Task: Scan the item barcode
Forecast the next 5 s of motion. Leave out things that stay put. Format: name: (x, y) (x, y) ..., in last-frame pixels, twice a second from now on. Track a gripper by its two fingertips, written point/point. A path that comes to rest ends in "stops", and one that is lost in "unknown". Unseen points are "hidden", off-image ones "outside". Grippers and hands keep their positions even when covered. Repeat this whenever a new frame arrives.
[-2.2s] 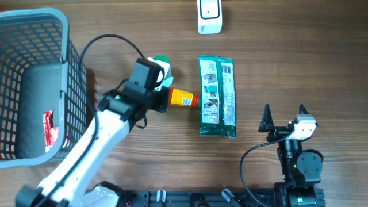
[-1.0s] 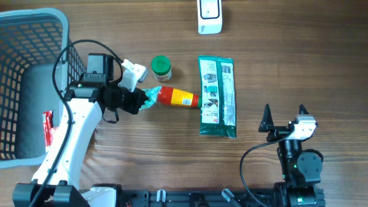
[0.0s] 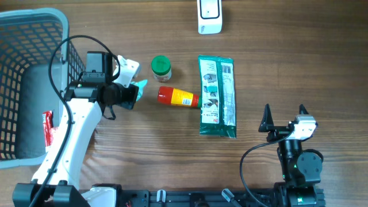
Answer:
small teal wipes packet: (135, 93) (141, 91) (144, 89) (142, 91) (184, 76) hidden hidden (192, 70) stops
large green and white pouch: (217, 96) (217, 96) (217, 96) (217, 96) (217, 96) (217, 96) (222, 96) (233, 96) stops
robot's left gripper: (133, 93)/(134, 93) (134, 88)/(134, 88) (141, 90)/(141, 90) (147, 90)/(147, 90) (184, 79)/(184, 79) (198, 51)/(198, 51) (194, 55)/(195, 55) (169, 35)/(194, 13) outside/(25, 22) outside/(5, 70) (18, 115)/(41, 98)

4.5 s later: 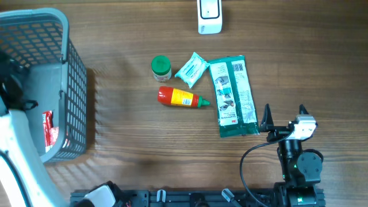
long red stick sachet: (48, 131) (48, 131) (48, 131) (48, 131) (48, 131) (49, 131) (50, 130) (21, 120) (24, 29) (91, 67) (157, 106)
small red and white pack: (58, 137) (58, 137) (58, 137) (58, 137) (58, 137) (62, 134) (64, 133) stops
robot's left gripper: outside/(5, 70) (18, 115)/(41, 98) (22, 121)/(48, 99) (31, 133)/(50, 115) (40, 131)/(56, 117) (46, 129)/(53, 122) (49, 126)/(49, 126) outside (45, 46)/(45, 46) (184, 81)/(184, 81) (196, 110)/(196, 110)

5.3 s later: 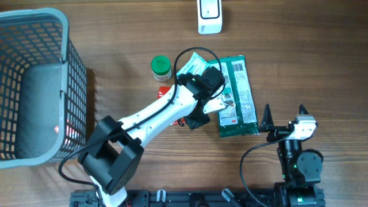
small red and white pack: (65, 132) hidden hidden (65, 132) (65, 132) (65, 132) (65, 132) (65, 133) (64, 132) (55, 130) (32, 111)
robot's left gripper: (194, 119)/(194, 119) (186, 99)/(192, 110) outside/(37, 47) outside/(5, 95) (19, 122)/(41, 97) (49, 130)/(67, 109) (55, 133)/(72, 113) (58, 135)/(74, 115) (62, 133)/(73, 120) (60, 127)/(65, 120) (10, 110)/(14, 104)

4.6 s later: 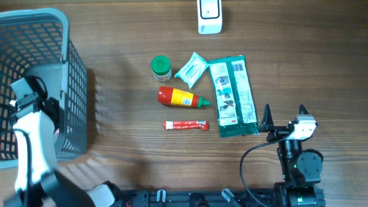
small red and white pack: (53, 130) (27, 106) (11, 91) hidden hidden (138, 79) stops
robot's left gripper: (53, 122)/(58, 117) outside (58, 68)/(64, 64) (142, 70)/(148, 69) (125, 81)/(153, 73) (71, 65)/(113, 56) (19, 116)/(68, 100) (18, 116)/(67, 100) (18, 116)/(67, 100) (36, 112)/(83, 102) (68, 118)/(111, 118)
robot's right gripper: (267, 105)/(299, 105) (267, 105)/(299, 105) (267, 105)/(299, 105) (267, 105)/(299, 105) (267, 105)/(299, 105) (267, 105)/(299, 105) (267, 105)/(299, 105) (267, 105)/(299, 105) (258, 108)/(284, 105) (263, 104)/(273, 110) (243, 113)/(261, 114)

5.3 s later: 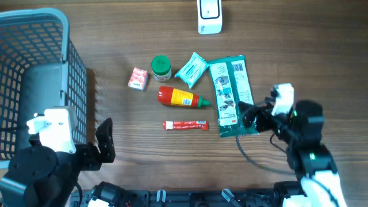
large green and white pouch: (233, 96) (233, 96) (233, 96) (233, 96) (234, 95) (233, 98) (233, 91) (230, 82) (219, 95) (214, 101) (214, 96)
robot's right gripper: (240, 104)/(265, 100) (239, 99)/(257, 96) (243, 99)/(261, 98) (235, 93)/(252, 91) (235, 93)/(251, 90) (237, 90)/(238, 89) (243, 84)/(243, 84) (234, 72)/(234, 72) (225, 84)/(225, 83) (215, 89)/(215, 88) (227, 52)/(227, 52)

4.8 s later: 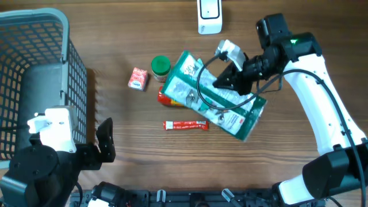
large green and white pouch: (214, 96) hidden (257, 13) (233, 16) (227, 24) (228, 25) (228, 27) (228, 27) (247, 24) (270, 20) (291, 28)
robot's right gripper: (215, 82)/(215, 82) (271, 17)/(271, 17) outside (225, 11)/(225, 11) (218, 27)/(218, 26) (218, 29)/(218, 29) (217, 31)/(217, 30) (217, 31)/(217, 30) (222, 21)/(222, 21) outside (296, 40)/(297, 40)

